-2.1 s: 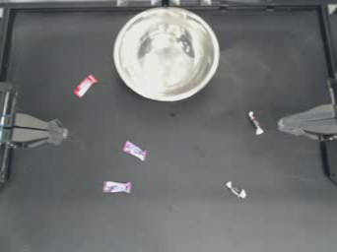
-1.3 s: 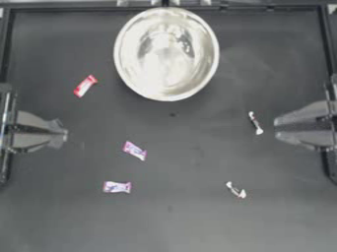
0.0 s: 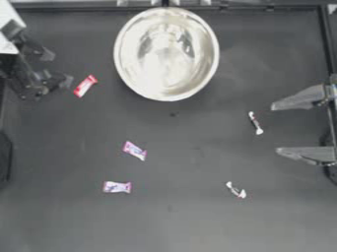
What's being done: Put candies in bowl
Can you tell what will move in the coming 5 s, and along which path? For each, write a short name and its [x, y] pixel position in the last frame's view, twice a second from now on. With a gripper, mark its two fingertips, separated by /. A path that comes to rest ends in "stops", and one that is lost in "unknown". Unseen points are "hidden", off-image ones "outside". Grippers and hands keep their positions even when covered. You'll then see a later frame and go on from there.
red and white wrapped candy: [85, 86] [85, 86] [85, 86] [85, 86] [85, 86] [85, 86] [85, 85] [87, 72] [109, 53] [149, 45] [167, 61]
left gripper: [55, 56]/[73, 79] [60, 62]/[78, 81] [67, 70]/[83, 85] [73, 74]/[88, 88] [78, 78]/[93, 91] [83, 82]/[96, 93] [85, 84]/[90, 90] [87, 72]/[91, 76] [109, 53]/[112, 57] [149, 45]/[152, 49] [157, 46]/[165, 51]
right gripper: [271, 108]/[276, 150] [269, 109]/[273, 151] [268, 109]/[273, 152] [267, 110]/[271, 152] [265, 110]/[269, 152] stops

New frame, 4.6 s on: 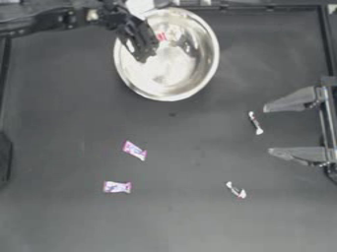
red and white wrapped candy: [154, 44] [169, 63] [181, 77] stops
left gripper: [154, 44]/[157, 48] [158, 46]/[166, 52] [159, 47]/[173, 53] [152, 42]/[162, 57] [127, 57]/[134, 84] [102, 84]/[105, 116] [89, 100]/[91, 132] [83, 99]/[85, 130] [81, 101]/[84, 131] stops
right gripper: [264, 109]/[269, 151] [263, 110]/[268, 151] [263, 110]/[268, 152] [263, 110]/[268, 152] [263, 110]/[267, 150] [265, 100]/[265, 134] [271, 87]/[263, 113] [272, 89]/[260, 108] [268, 95]/[256, 106] [264, 104]/[251, 113] [260, 112]/[246, 122]

